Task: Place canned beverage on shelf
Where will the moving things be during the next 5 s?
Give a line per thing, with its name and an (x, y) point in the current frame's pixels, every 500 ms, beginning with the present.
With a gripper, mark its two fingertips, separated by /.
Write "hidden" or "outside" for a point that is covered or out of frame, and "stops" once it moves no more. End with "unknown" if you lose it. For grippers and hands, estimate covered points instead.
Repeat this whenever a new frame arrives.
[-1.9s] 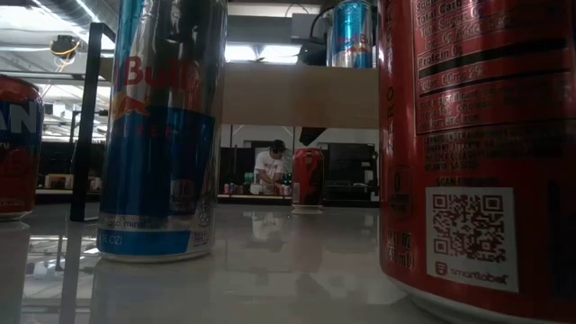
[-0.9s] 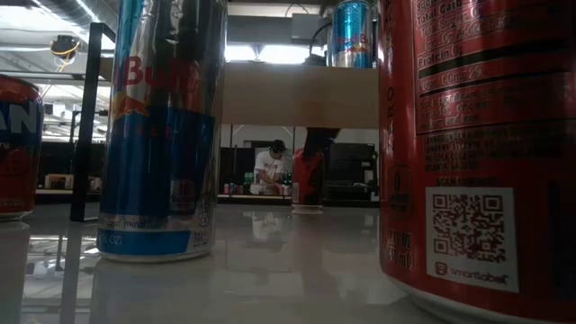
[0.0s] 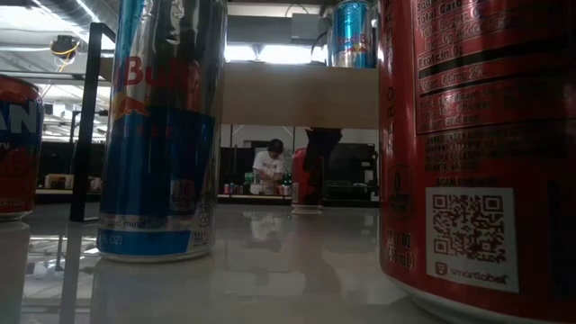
red soda can: (308, 180) (309, 170) (303, 116) (282, 54) (263, 12) (275, 20) (283, 28) stops
robot's left gripper: (225, 30)/(235, 5) (225, 30)/(235, 5) (225, 30)/(235, 5) (226, 28)/(233, 4) (212, 31)/(211, 3) (199, 35)/(193, 2) (199, 21)/outside (200, 17)/outside (201, 15)/outside (204, 14)/outside (204, 14)/outside
robot's right gripper: (303, 162)/(307, 164) (305, 158)/(309, 161) (299, 106)/(306, 114) (279, 30)/(286, 49) outside/(272, 8) outside/(282, 13) (282, 6)/(288, 37) (281, 4)/(288, 37) outside/(288, 40) outside/(296, 16) outside

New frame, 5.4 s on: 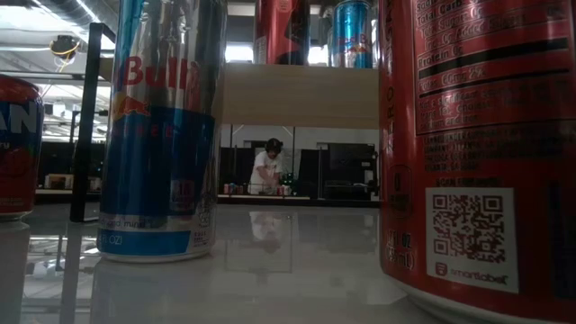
red soda can: (283, 28) (283, 28) (281, 28) (276, 29) (275, 30) (275, 30) (275, 30) (275, 30) (265, 31) stops
robot's left gripper: (217, 22)/outside (227, 42)/(227, 9) (238, 35)/(244, 4) (247, 53)/(260, 35) (245, 53)/(260, 41) (242, 59)/(254, 45) (242, 59)/(254, 44) (242, 59)/(254, 44) (242, 58)/(254, 45) (229, 67)/(239, 62) (227, 65)/(235, 59)
robot's right gripper: outside outside (320, 14)/(331, 39) (304, 15)/(317, 38) (292, 2)/(303, 33) outside/(304, 34) (299, 16)/(312, 43) (296, 31)/(313, 50) (280, 11)/(297, 39) (284, 0)/(295, 38) (280, 14)/(299, 41)

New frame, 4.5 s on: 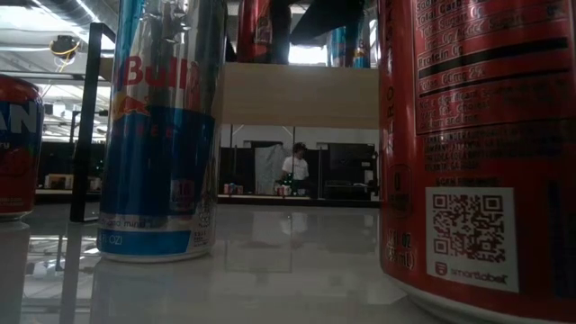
robot's left gripper: (229, 67)/(239, 62) (227, 65)/(235, 59) (227, 61)/(238, 59) (221, 61)/(233, 64) (219, 59)/(230, 65) (216, 56)/(224, 58) (215, 53)/(224, 51) (219, 49)/(230, 48) (220, 53)/(230, 59) (215, 52)/(223, 59) (216, 50)/(225, 48)
robot's right gripper: (284, 0)/(295, 38) (280, 14)/(299, 41) (272, 26)/(291, 45) (265, 22)/(282, 43) (267, 9)/(278, 40) outside/(291, 18) (281, 9)/(296, 26) (272, 2)/(288, 23) outside/(278, 16) outside outside

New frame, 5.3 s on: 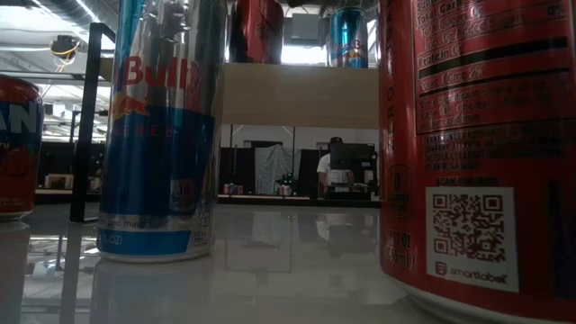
red soda can: (256, 34) (254, 34) (250, 36) (248, 36) (249, 36) (249, 36) (252, 38) (253, 39) (254, 39) (257, 39) (271, 45)
robot's left gripper: (217, 49)/(226, 48) (220, 46)/(231, 43) (218, 41)/(230, 44) (210, 42)/(221, 50) (206, 45)/(215, 47) (208, 52)/(222, 52) (210, 58)/(226, 59) (211, 63)/(228, 65) (204, 74)/(217, 75) (216, 68)/(232, 64) (239, 61)/(260, 53)
robot's right gripper: outside/(292, 1) outside/(288, 6) outside/(281, 12) outside/(271, 3) outside outside/(283, 8) outside/(279, 5) outside/(279, 4) outside outside outside

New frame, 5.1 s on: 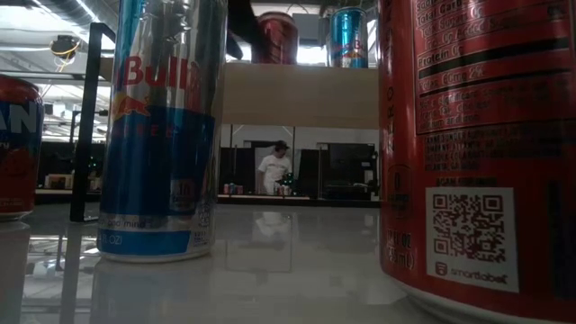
red soda can: (275, 47) (279, 52) (285, 54) (290, 56) (294, 57) stops
robot's left gripper: (244, 58)/(265, 50) (249, 60)/(270, 52) (234, 63)/(254, 61) (244, 70)/(267, 64) (254, 83)/(277, 78) (250, 57)/(269, 45) outside outside outside (219, 1)/outside (215, 25)/outside

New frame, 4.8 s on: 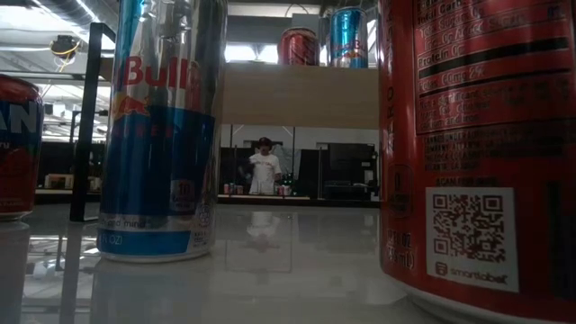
blue and silver Red Bull can: (163, 115) (163, 115) (162, 114) (161, 113) (161, 113) (173, 94) (217, 18) (299, 0) (320, 11) (314, 16) (318, 22)
robot's left gripper: (216, 21)/outside (215, 25)/outside (213, 29)/outside (208, 49)/outside (210, 50)/outside (212, 45)/outside outside outside outside outside (313, 1)/outside

